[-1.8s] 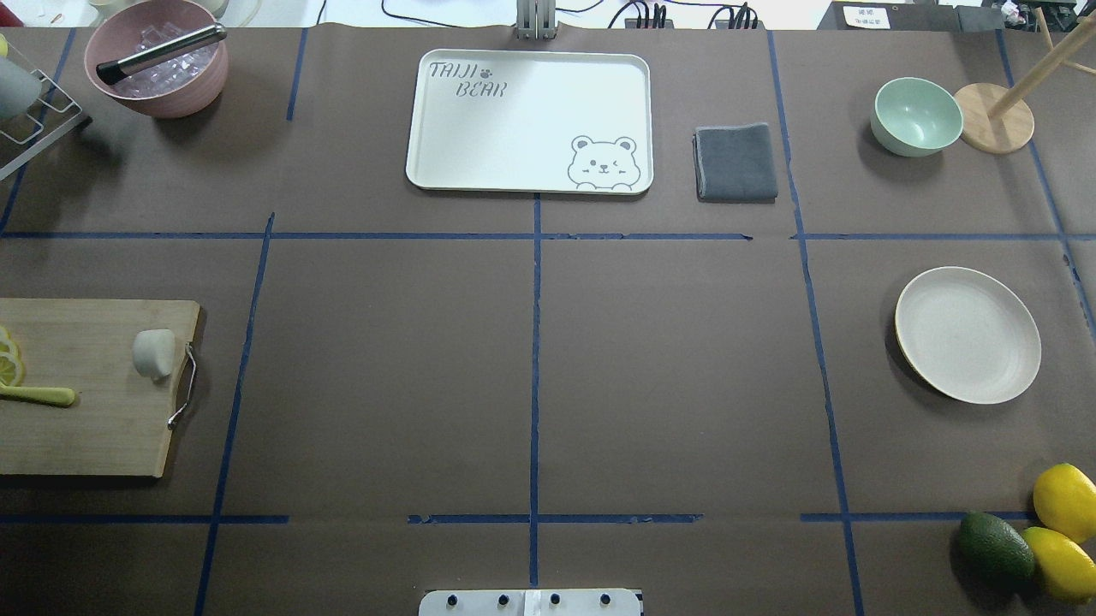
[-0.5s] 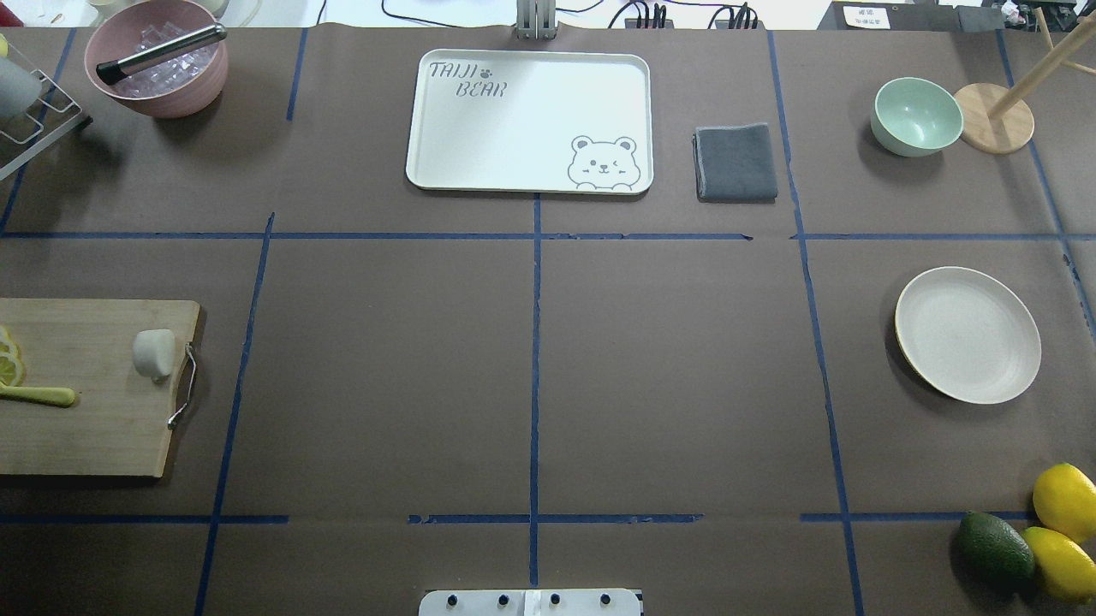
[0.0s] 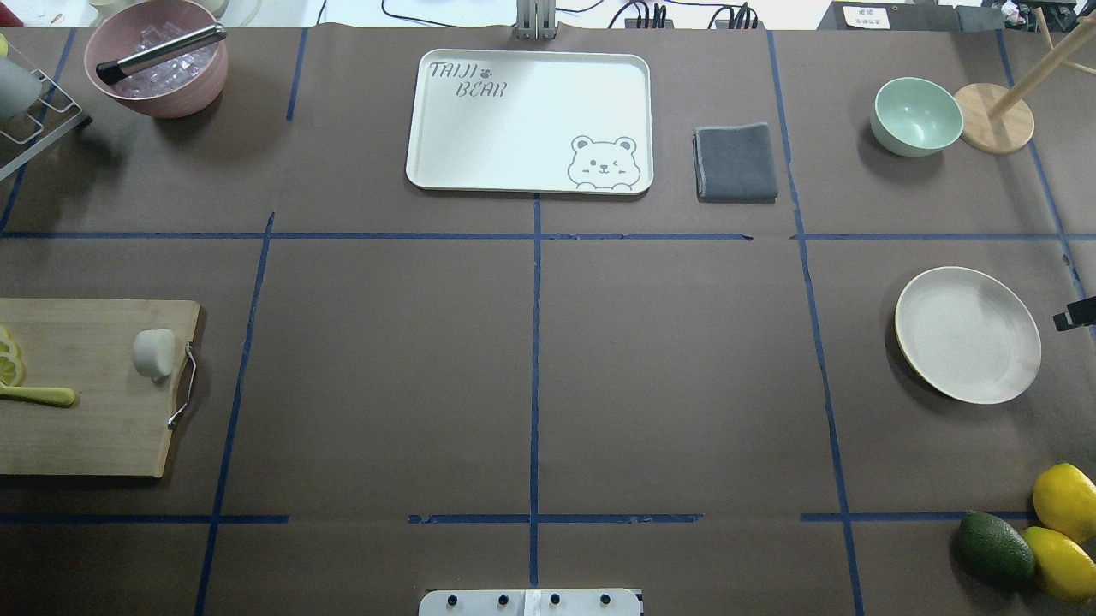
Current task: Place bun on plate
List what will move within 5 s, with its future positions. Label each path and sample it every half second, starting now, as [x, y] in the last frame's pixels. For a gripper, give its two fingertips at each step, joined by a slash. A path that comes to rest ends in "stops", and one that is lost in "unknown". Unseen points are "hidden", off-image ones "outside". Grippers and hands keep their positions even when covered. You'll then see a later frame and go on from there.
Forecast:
round white plate: [968, 334] [967, 339] [966, 345] [966, 351] [818, 296] [667, 304] [545, 320] [528, 334] stops
robot's right gripper: [1057, 324]/outside [1024, 341]/[1076, 336] [1011, 348]/[1050, 342] [1015, 340]/[1019, 339] [884, 289]/[887, 289] [683, 297]/[685, 297] [598, 329]/[600, 329] [589, 337]/[603, 339] [605, 318]/[660, 325] [727, 256]/[791, 254] [933, 217]/[994, 203]

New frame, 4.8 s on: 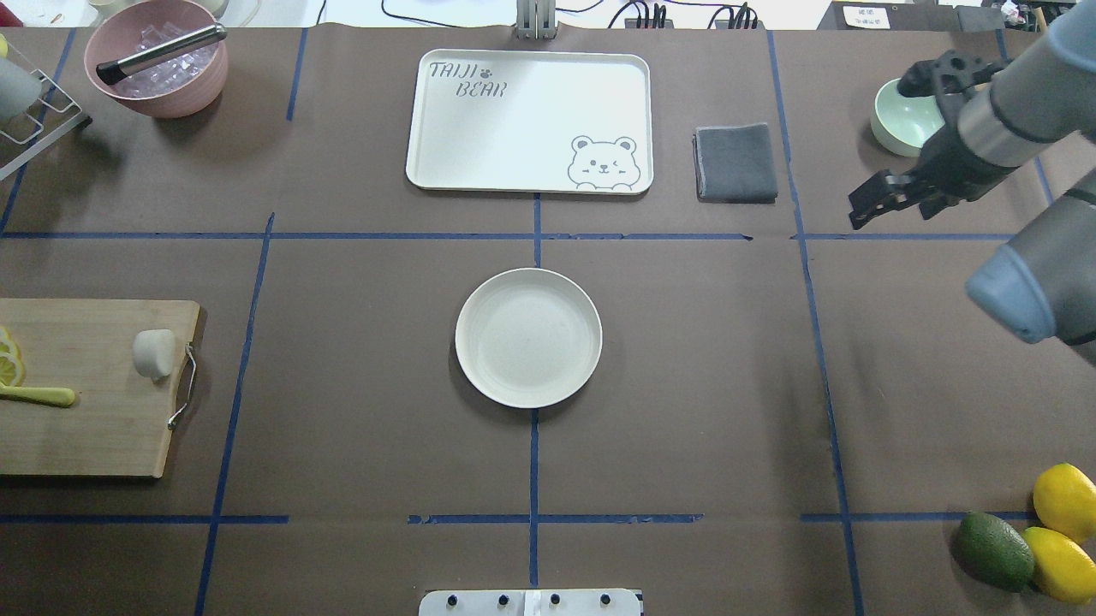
white bun: [154, 352] [154, 352] [154, 352] [154, 352] [154, 352] [154, 352] [152, 353] [153, 353] [182, 339] [331, 313] [492, 318]
robot's left gripper: outside outside outside outside/[26, 258] [73, 292]/[136, 295] [118, 326]/[181, 327] [123, 340]/[179, 342] [147, 342]/[171, 343] [209, 313]/[230, 314] [378, 289]/[398, 288] [495, 316]/[516, 316]
robot's right gripper: [851, 225]/[914, 216] [1071, 231]/outside outside outside stops

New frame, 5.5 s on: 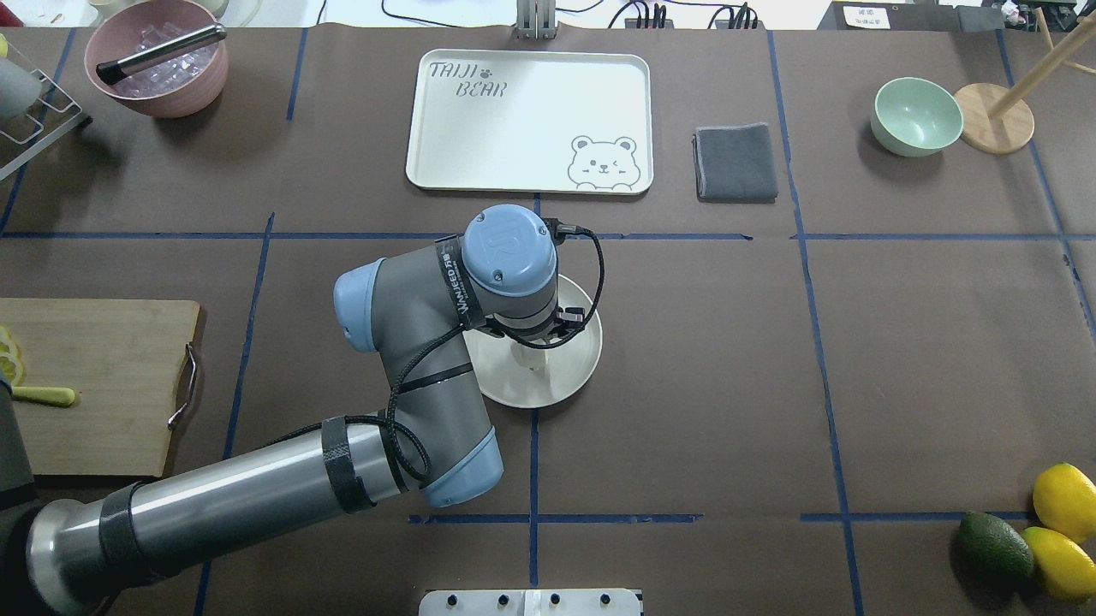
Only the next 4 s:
robot's left gripper: [521, 335]/[542, 336] [504, 326]/[564, 327] [395, 287]/[462, 295] [150, 225]/[216, 240] outside outside outside outside outside

